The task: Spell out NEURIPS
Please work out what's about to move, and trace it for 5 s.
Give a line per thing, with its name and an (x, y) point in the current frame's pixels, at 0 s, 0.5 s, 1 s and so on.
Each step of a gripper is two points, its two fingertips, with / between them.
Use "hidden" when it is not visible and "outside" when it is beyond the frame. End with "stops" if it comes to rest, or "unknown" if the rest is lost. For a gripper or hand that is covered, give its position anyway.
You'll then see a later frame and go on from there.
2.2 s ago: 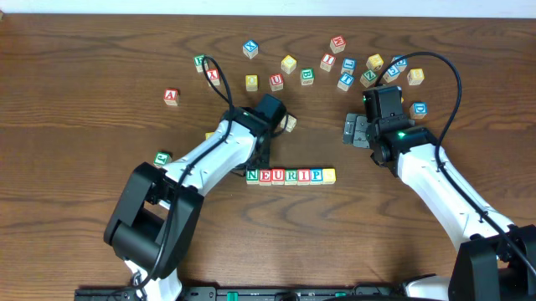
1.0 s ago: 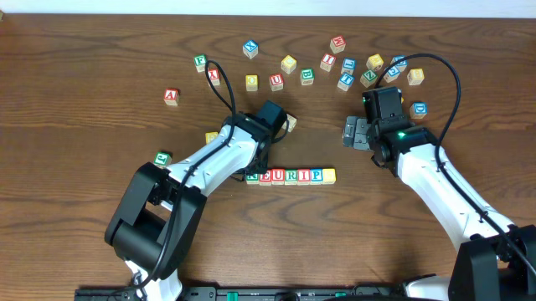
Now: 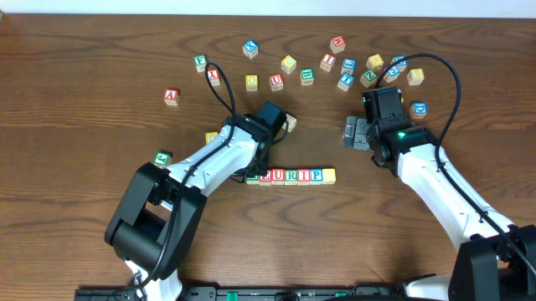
robot's left gripper: (239, 169)/(241, 169) (242, 169)/(243, 169) (244, 169)/(245, 170) (238, 164)/(240, 164) (219, 142)/(221, 142) (203, 104)/(233, 105) (197, 103)/(238, 105) (197, 103)/(238, 105) (191, 113)/(233, 115) (177, 112)/(221, 112) (165, 135)/(211, 144)
robot's right gripper: (354, 128)/(394, 133) (354, 128)/(394, 132) (354, 127)/(394, 132) (354, 127)/(394, 132) (354, 129)/(395, 132) (356, 112)/(400, 112) (355, 104)/(400, 105) stops

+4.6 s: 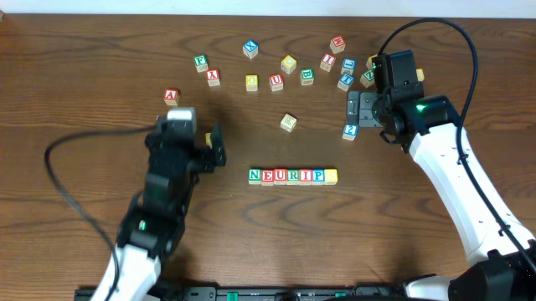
robot's left gripper: (172, 121)/(216, 122) (163, 134)/(210, 145) (157, 149)/(203, 159) (155, 160)/(200, 167) (158, 168)/(201, 174) stops
robot's right gripper: (354, 104)/(399, 105) (354, 104)/(399, 105) (354, 104)/(399, 105) (354, 104)/(399, 105) (354, 104)/(399, 105) (354, 104)/(399, 105) (354, 104)/(399, 105) (354, 104)/(399, 105) (350, 73)/(398, 72) (352, 138)/(398, 127) (359, 169)/(403, 156)

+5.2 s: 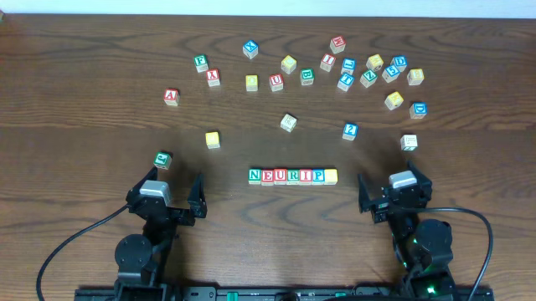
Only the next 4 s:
robot's right gripper: (360, 175)/(403, 162) (373, 179)/(417, 171) (380, 174)/(426, 168) (386, 172)/(432, 169) stops

